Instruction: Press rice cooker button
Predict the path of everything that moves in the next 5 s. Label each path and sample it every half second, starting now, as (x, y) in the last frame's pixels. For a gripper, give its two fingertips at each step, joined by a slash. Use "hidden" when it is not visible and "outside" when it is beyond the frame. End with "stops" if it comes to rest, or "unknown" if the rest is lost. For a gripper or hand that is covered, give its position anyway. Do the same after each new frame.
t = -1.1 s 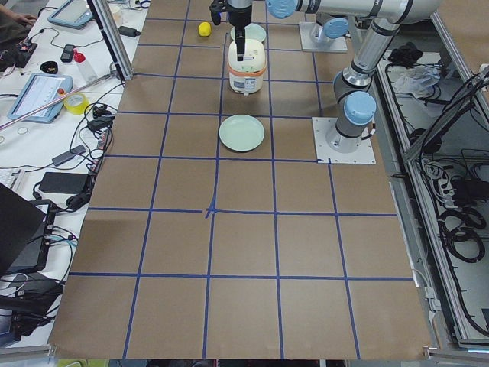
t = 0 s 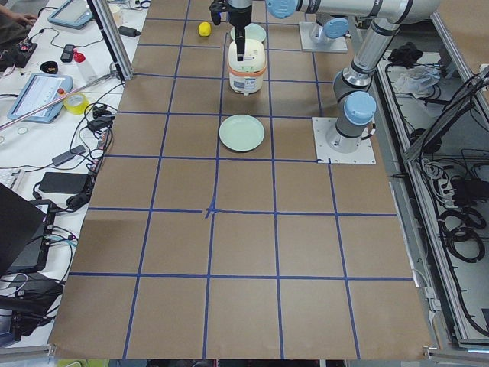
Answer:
robot's right gripper: outside outside outside (243, 14)/(243, 12) (243, 29)/(243, 28) (245, 38)/(245, 36) (246, 40)/(246, 39) stops

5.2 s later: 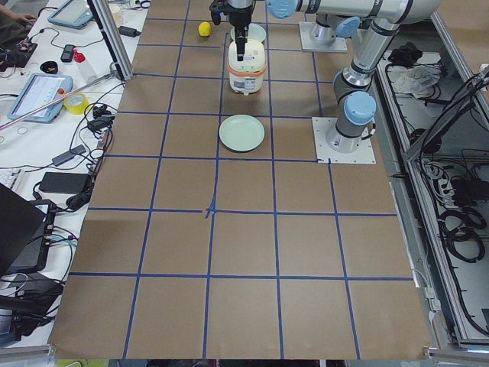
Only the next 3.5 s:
robot's right gripper: (246, 43)/(246, 42) (246, 43)/(246, 42) (245, 41)/(245, 40) (239, 29)/(239, 21) (228, 8)/outside outside outside outside

